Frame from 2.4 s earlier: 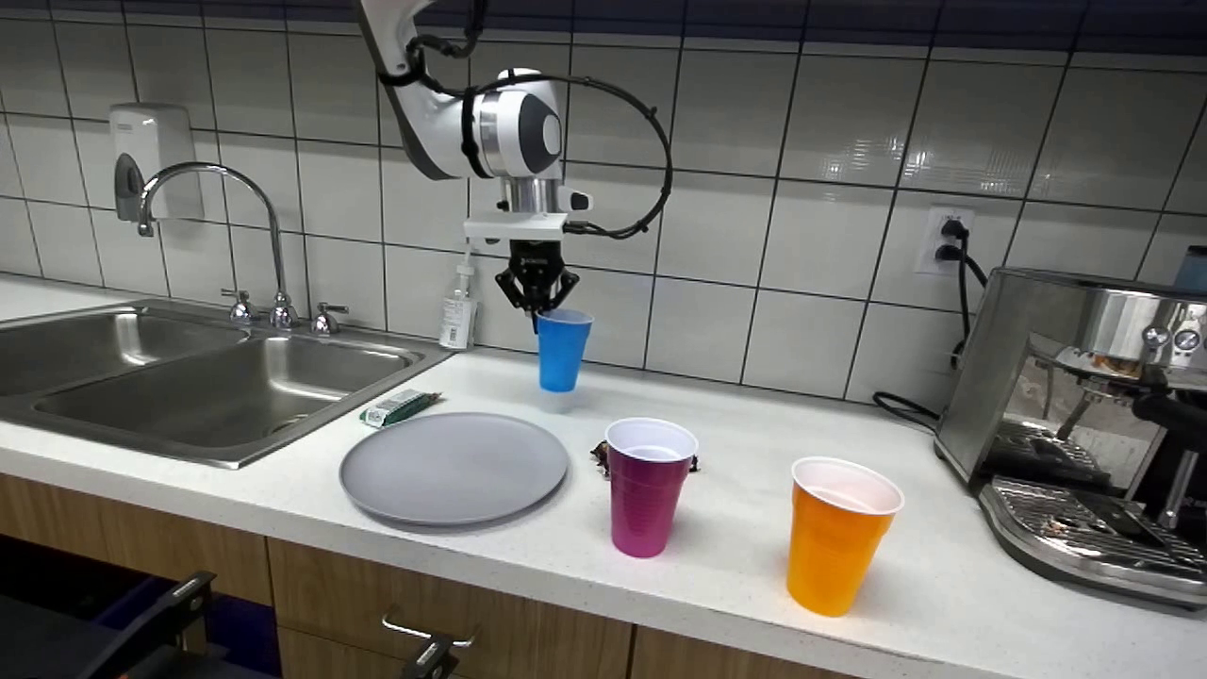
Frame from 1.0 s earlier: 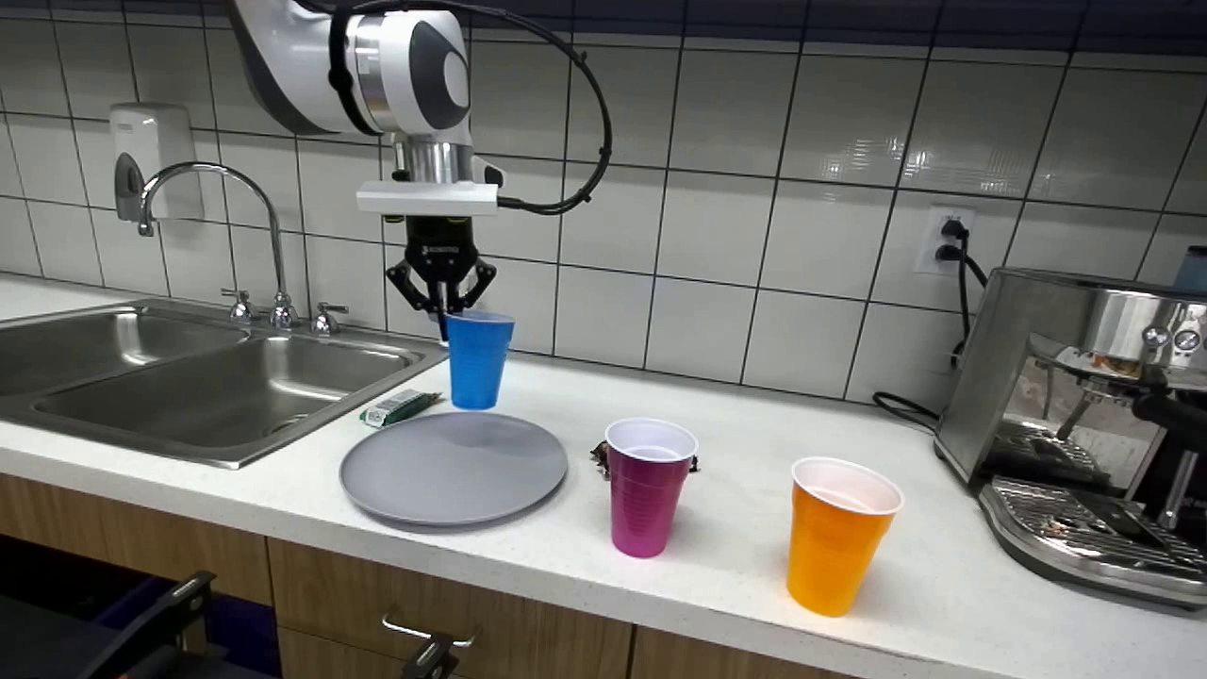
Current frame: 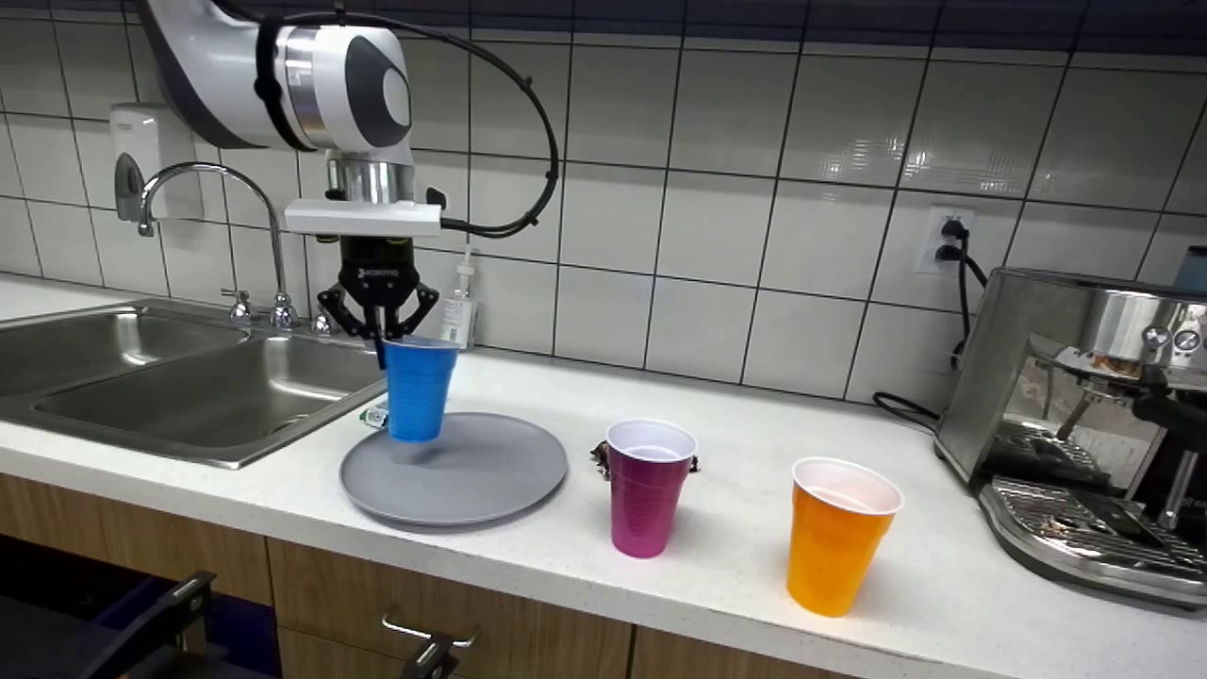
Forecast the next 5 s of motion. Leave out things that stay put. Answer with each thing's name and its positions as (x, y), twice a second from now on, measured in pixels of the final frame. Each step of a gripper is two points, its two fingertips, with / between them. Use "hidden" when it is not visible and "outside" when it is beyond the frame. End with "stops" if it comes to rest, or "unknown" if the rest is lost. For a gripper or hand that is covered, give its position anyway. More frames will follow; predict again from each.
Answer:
blue plastic cup: (419, 389) (405, 392) (405, 398) (406, 403) (407, 407) (402, 410) stops
gripper: (390, 367)/(387, 367) (375, 373)/(372, 373) (375, 379)/(372, 380) (375, 384)/(373, 384) (376, 387)/(373, 387) (383, 389)/(365, 392) (406, 377)/(345, 385) (421, 347)/(345, 348) (451, 320)/(378, 316) (495, 318)/(425, 313) (547, 317)/(478, 310)

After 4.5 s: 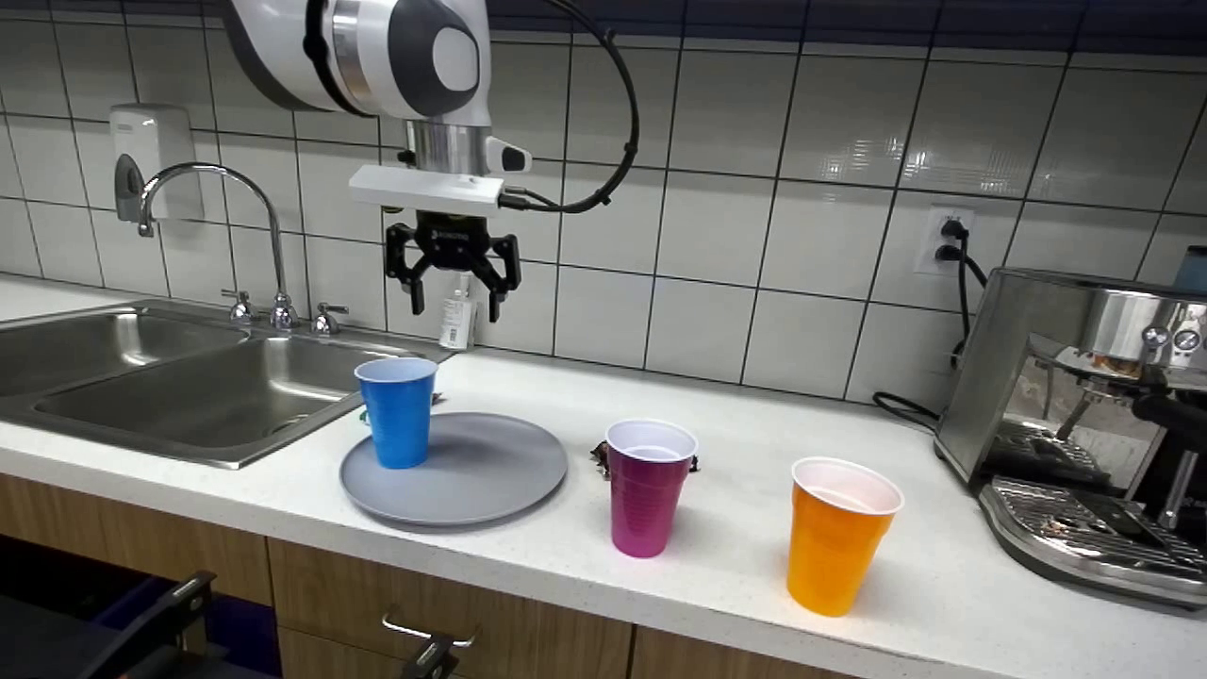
gripper: (492, 318)/(421, 313) (544, 317)/(475, 310) (556, 323)/(487, 315) (556, 323)/(487, 315) (571, 324)/(504, 315) (627, 319)/(566, 311) (649, 317)/(593, 309) (651, 323)/(598, 317) (657, 334)/(604, 327) (668, 358)/(616, 347) (655, 387)/(606, 370)

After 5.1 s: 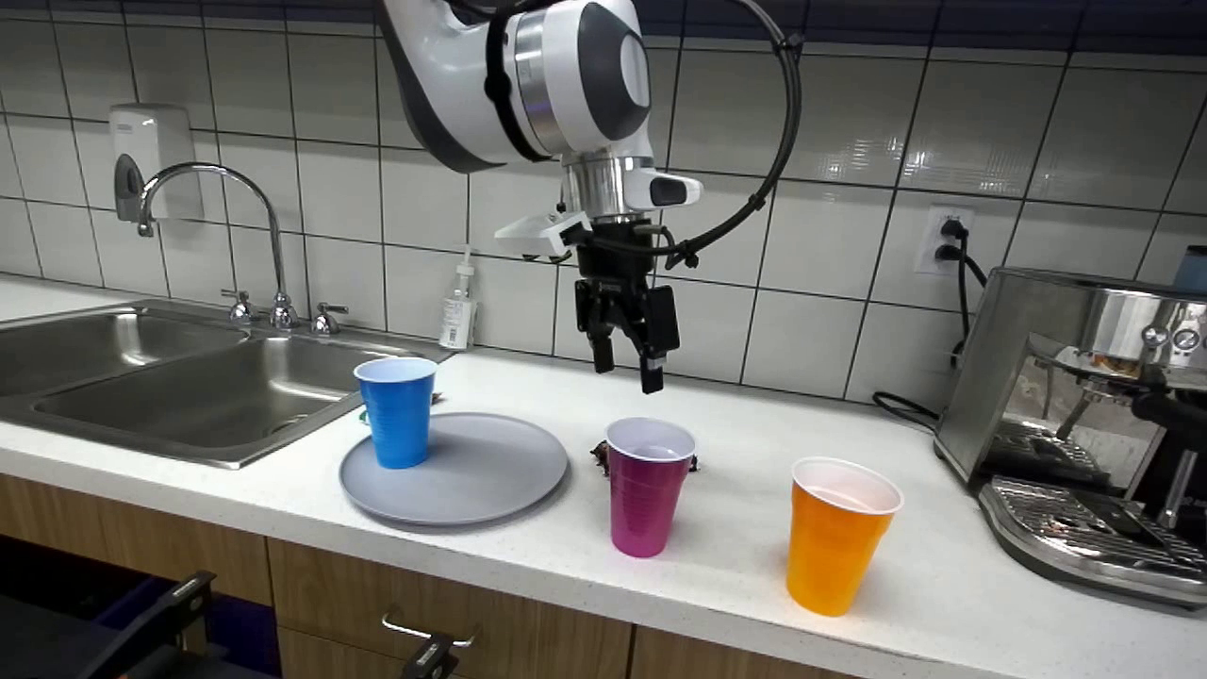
purple plastic cup: (647, 487) (647, 487) (647, 487) (643, 482) (647, 477) (656, 473) (650, 451) (629, 411) (590, 388) (556, 385) (530, 388)
gripper: (653, 390)/(605, 373) (646, 416)/(599, 396) (641, 429)/(598, 407) (649, 428)/(611, 407) (646, 427)/(633, 420) (648, 422)/(646, 421) (645, 404)/(643, 403) (622, 361)/(619, 361) (578, 339)/(575, 339) (542, 340)/(540, 340) (517, 340)/(515, 340)

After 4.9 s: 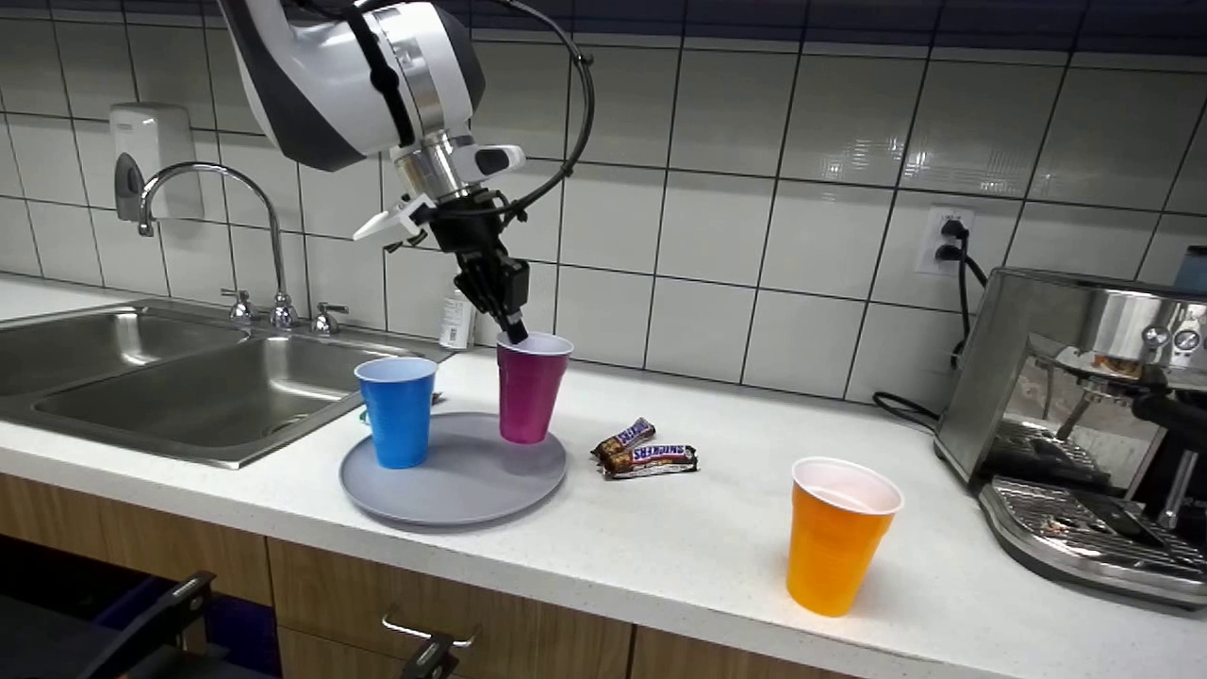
purple plastic cup: (532, 387) (521, 395) (521, 398) (521, 402) stops
gripper: (519, 340)/(517, 340) (512, 348)/(510, 348) (512, 352)/(510, 352) (513, 355)/(511, 355) (517, 360)/(515, 360) (517, 367)/(515, 366) (526, 361)/(513, 359) (546, 328)/(515, 325) (573, 320)/(528, 319) (613, 324)/(559, 325) (654, 327)/(591, 326)

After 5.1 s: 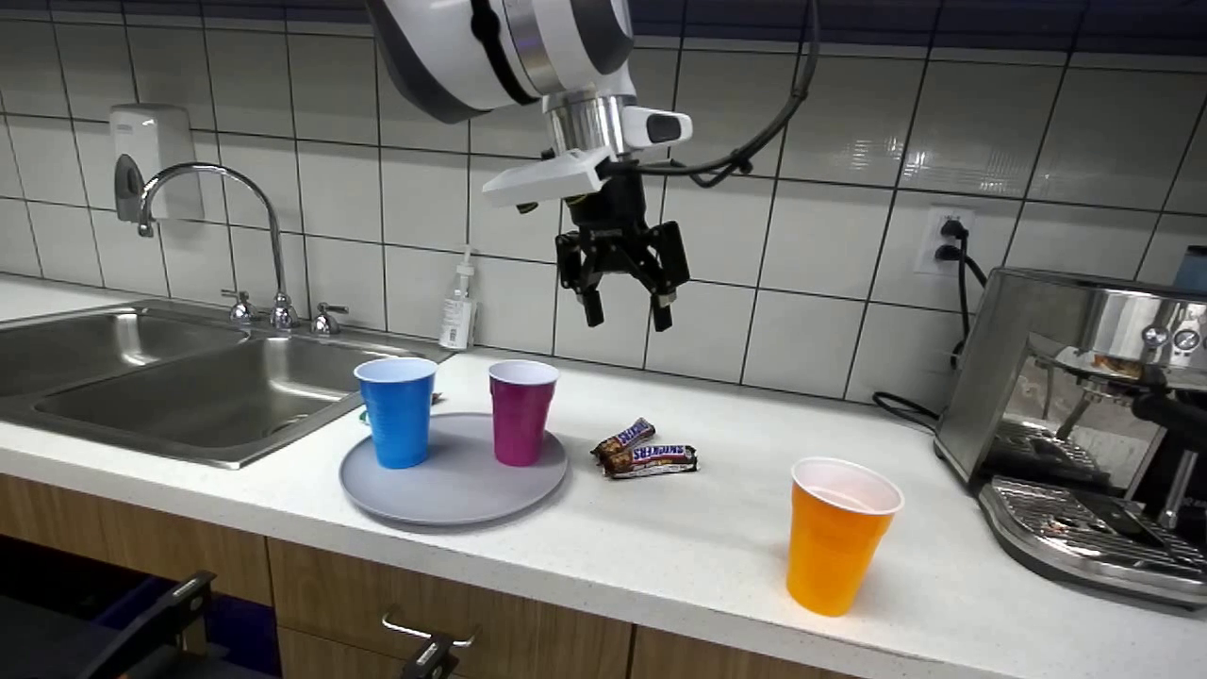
gripper: (662, 328)/(597, 326) (726, 337)/(648, 330) (764, 349)/(677, 337) (798, 379)/(707, 369) (822, 401)/(730, 391) (823, 401)/(731, 391) (823, 401)/(731, 391) (816, 406)/(724, 396) (812, 417)/(719, 405) (825, 422)/(730, 410) (836, 435)/(738, 422)

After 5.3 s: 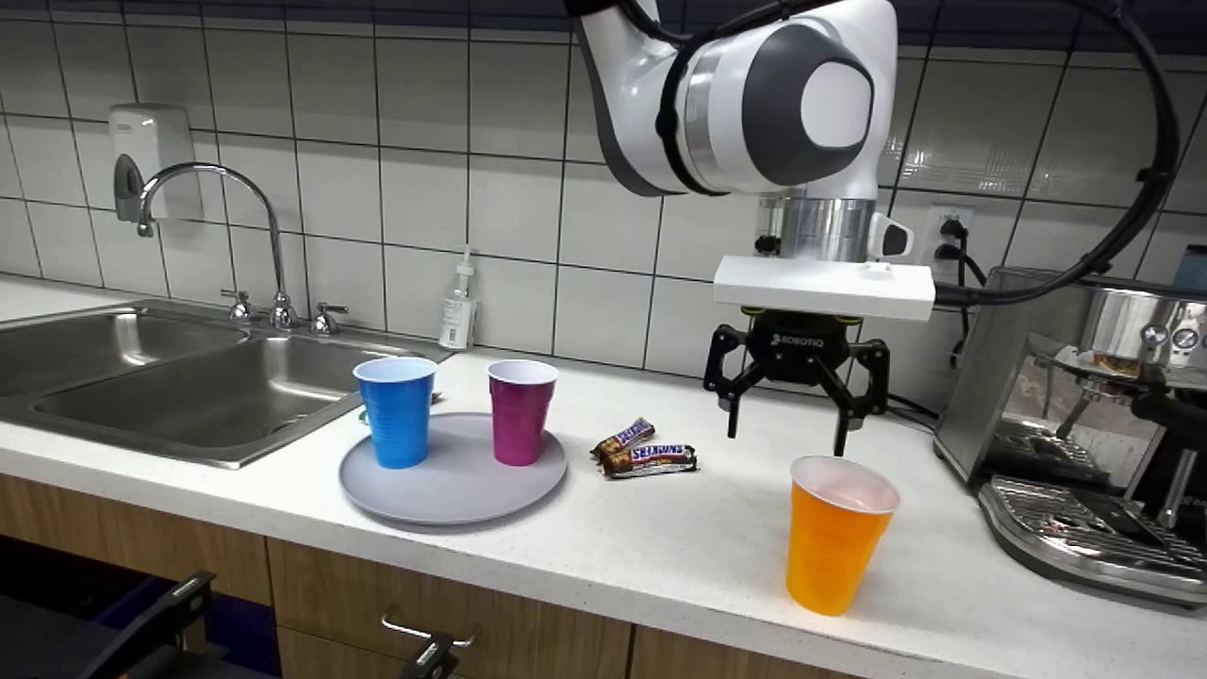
orange plastic cup: (837, 534) (837, 534) (837, 534) (833, 525) (823, 512) (797, 480) (742, 453) (669, 440) (619, 435) (583, 425) (568, 398)
gripper: (834, 452)/(737, 438) (829, 477)/(733, 463) (809, 487)/(749, 478) (790, 482)/(784, 481) (791, 474)/(785, 474) (767, 439)/(762, 439) (714, 412)/(709, 412) (638, 407)/(633, 408) (589, 404)/(584, 404) (552, 394)/(547, 395) (537, 370)/(533, 371)

